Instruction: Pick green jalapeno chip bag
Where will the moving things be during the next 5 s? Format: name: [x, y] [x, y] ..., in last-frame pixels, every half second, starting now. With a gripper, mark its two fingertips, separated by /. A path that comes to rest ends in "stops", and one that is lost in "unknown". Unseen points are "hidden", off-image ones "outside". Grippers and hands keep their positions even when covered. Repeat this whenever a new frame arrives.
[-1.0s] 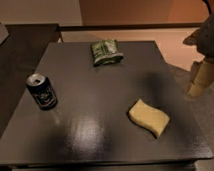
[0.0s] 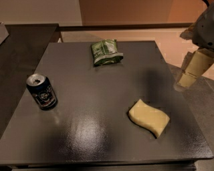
robot gripper: [179, 88]/[181, 36] [161, 77]/[169, 33] [143, 67]/[156, 31] [134, 63]/[147, 33] [125, 60]/[137, 36] [117, 58]/[129, 38] [111, 60]/[123, 40] [107, 62]/[117, 42] [104, 65]/[114, 45] [106, 64]/[113, 49] [110, 58]/[112, 52]

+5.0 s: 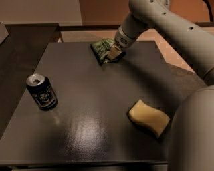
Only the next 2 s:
green jalapeno chip bag: [107, 51] [111, 48] [113, 42] [115, 31] [114, 18]
robot gripper: [110, 58]/[112, 52] [115, 53]/[116, 49] [119, 46]/[120, 43] [122, 35]/[124, 32] [124, 23]/[125, 19]

